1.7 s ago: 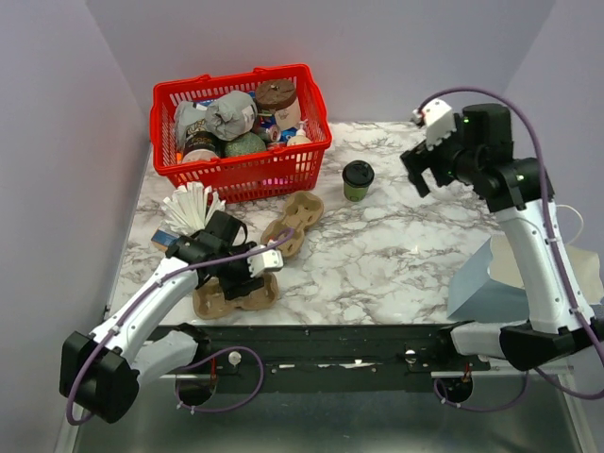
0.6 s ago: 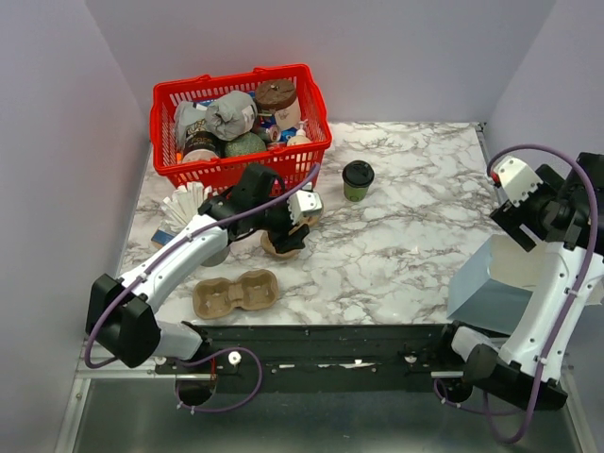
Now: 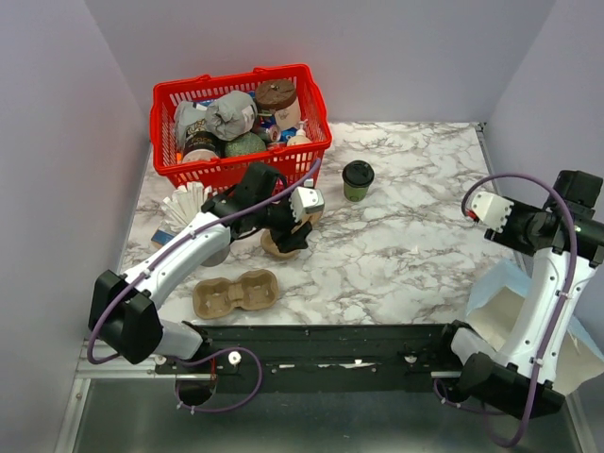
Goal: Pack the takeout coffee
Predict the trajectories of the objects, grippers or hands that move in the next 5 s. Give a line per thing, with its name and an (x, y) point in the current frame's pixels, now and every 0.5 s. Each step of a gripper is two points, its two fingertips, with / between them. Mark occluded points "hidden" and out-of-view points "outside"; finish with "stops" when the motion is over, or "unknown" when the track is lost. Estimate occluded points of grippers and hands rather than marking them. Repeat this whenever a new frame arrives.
light blue paper bag: (530, 326) (523, 314) (521, 311) (521, 311) (521, 311) (521, 318) (511, 313) (494, 303) (438, 248) (424, 217) (415, 217)
robot's left gripper: (303, 225)/(309, 247) (309, 217)/(316, 238) (367, 201)/(371, 229) (447, 225)/(448, 258) (501, 254)/(503, 288) (506, 265)/(508, 296) (505, 274)/(505, 283) (495, 270)/(495, 270) (420, 215)/(420, 215) (390, 198)/(390, 198) (388, 184)/(388, 184)
robot's right gripper: (513, 238)/(521, 221) (476, 217)/(476, 217) (456, 186)/(476, 171) (464, 170)/(489, 161) (466, 165)/(492, 159) (464, 168)/(491, 161) (463, 167)/(490, 161) (465, 157)/(492, 150) (452, 142)/(477, 129) (442, 181)/(466, 154) (450, 202)/(471, 169)

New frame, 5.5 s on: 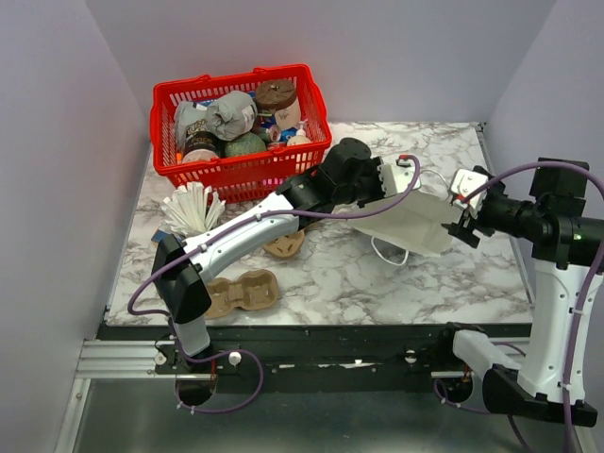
robot's left gripper: (387, 183)/(387, 183) (386, 184)/(386, 184) (386, 184)/(386, 184) (385, 182)/(385, 182) (381, 179)/(381, 179) (353, 158)/(365, 187) (272, 240)/(274, 267) (239, 281)/(240, 303) stops
robot's right gripper: (443, 223)/(458, 188) (438, 225)/(451, 192) (430, 215)/(440, 186) (426, 207)/(431, 190) (429, 200)/(431, 192) (430, 195)/(430, 195) (434, 191)/(434, 191) stops

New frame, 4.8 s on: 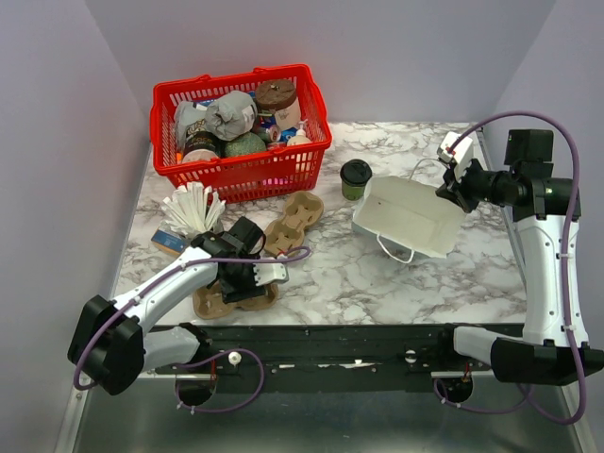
brown cardboard cup carrier: (236, 293) (235, 293) (235, 293) (234, 293) (246, 282) (260, 268) (306, 236) (351, 205) (388, 182) (395, 195) (402, 208)
robot's left gripper: (236, 282)/(238, 301) (236, 283)/(238, 301) (235, 281)/(237, 300) (234, 284)/(236, 302) (236, 283)/(238, 293) (260, 261)/(261, 271) (288, 229)/(289, 240) (325, 174)/(330, 187) (383, 188)/(386, 201) (405, 203)/(406, 215) (406, 206)/(405, 218)
robot's right gripper: (438, 191)/(438, 191) (437, 191)/(437, 191) (436, 191)/(436, 191) (435, 189)/(435, 189) (435, 189)/(435, 189) (441, 184)/(441, 184) (447, 183)/(447, 183) (445, 190)/(445, 190) (441, 194)/(441, 194) stops

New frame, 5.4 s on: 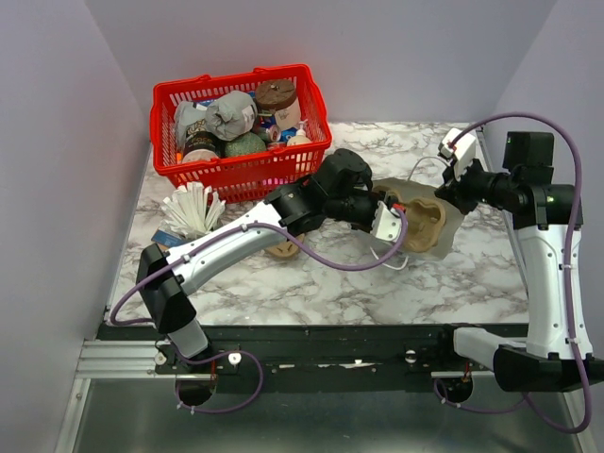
light blue paper bag: (409, 219) (408, 218) (406, 218) (404, 216) (402, 214) (401, 215) (398, 215) (396, 215) (394, 216) (392, 220) (388, 220)
brown cardboard cup carrier: (408, 218) (408, 215) (409, 212) (408, 209) (407, 208) (406, 208) (404, 210) (403, 213) (401, 215) (395, 221) (388, 224)
robot's left gripper: (400, 212)/(397, 224) (408, 218)/(405, 229) (406, 211)/(402, 221) (400, 212)/(395, 222) (398, 211)/(393, 221) (396, 207)/(392, 216) (390, 212)/(385, 221) (390, 215)/(384, 224) (395, 212)/(390, 221) (390, 217)/(385, 226) (382, 220)/(378, 229)
robot's right gripper: (436, 192)/(436, 192) (431, 192)/(431, 192) (433, 193)/(433, 193) (432, 189)/(432, 189) (431, 193)/(431, 193) (430, 194)/(430, 194) (428, 198)/(428, 198) (422, 205)/(422, 205) (422, 202)/(422, 202) (416, 203)/(416, 203) (409, 198)/(409, 198)

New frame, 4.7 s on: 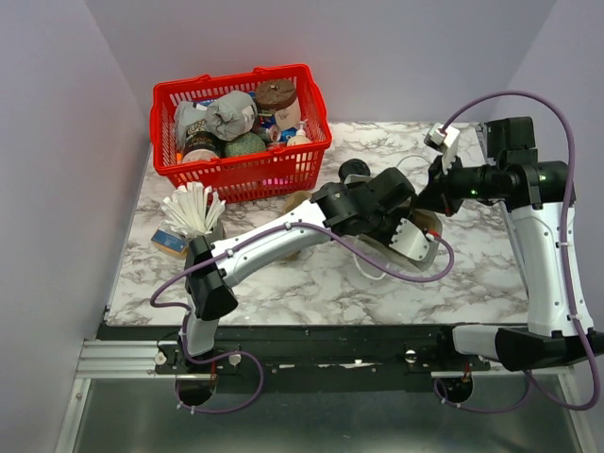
light blue paper bag: (391, 222) (386, 219) (385, 220) (384, 221) (383, 224) (380, 228) (383, 226) (382, 223) (384, 226) (382, 240) (372, 251)
brown cardboard cup carrier: (392, 224) (386, 225) (385, 226) (384, 227) (383, 228) hidden (379, 232) (380, 230) (383, 235) (382, 249) (372, 254)
robot's left gripper: (387, 217)/(382, 226) (378, 221)/(373, 230) (372, 224)/(367, 232) (374, 222)/(369, 233) (372, 223)/(367, 240) (380, 206)/(377, 232) (400, 176)/(403, 208) (328, 173)/(327, 212) (345, 230)/(337, 257) (326, 240)/(323, 259) (295, 242)/(296, 271)
robot's right gripper: (413, 203)/(413, 203) (406, 201)/(406, 201) (407, 203)/(407, 203) (406, 201)/(406, 201) (406, 201)/(406, 201) (407, 201)/(407, 201) (410, 200)/(410, 200) (410, 200)/(410, 200) (410, 204)/(410, 204) (409, 213)/(409, 213) (401, 253)/(401, 253)

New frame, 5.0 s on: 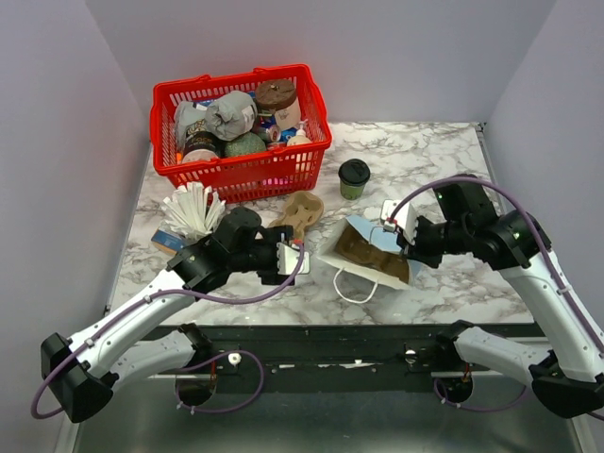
light blue paper bag: (372, 252) (379, 240) (383, 232) (384, 232) (374, 243) (391, 213) (406, 186) (374, 250) (377, 253) (378, 251) (384, 233)
brown cardboard cup carrier: (372, 255) (379, 245) hidden (383, 242) hidden hidden hidden (373, 259) hidden hidden (380, 247)
robot's left gripper: (295, 242)/(296, 272) (302, 228)/(305, 258) (349, 177)/(353, 213) (386, 205)/(385, 220) (394, 189)/(394, 189) (410, 140)/(410, 140) (419, 110)/(421, 125) (346, 197)/(344, 238) (360, 193)/(356, 234) (365, 199)/(363, 223) (374, 193)/(374, 193)
robot's right gripper: (401, 254)/(401, 254) (405, 231)/(405, 231) (406, 209)/(406, 209) (407, 207)/(407, 207) (412, 177)/(413, 175) (466, 100)/(493, 87) (490, 87)/(524, 77) (477, 103)/(508, 93) (431, 137)/(455, 122) (403, 198)/(415, 188) (414, 163)/(414, 163)

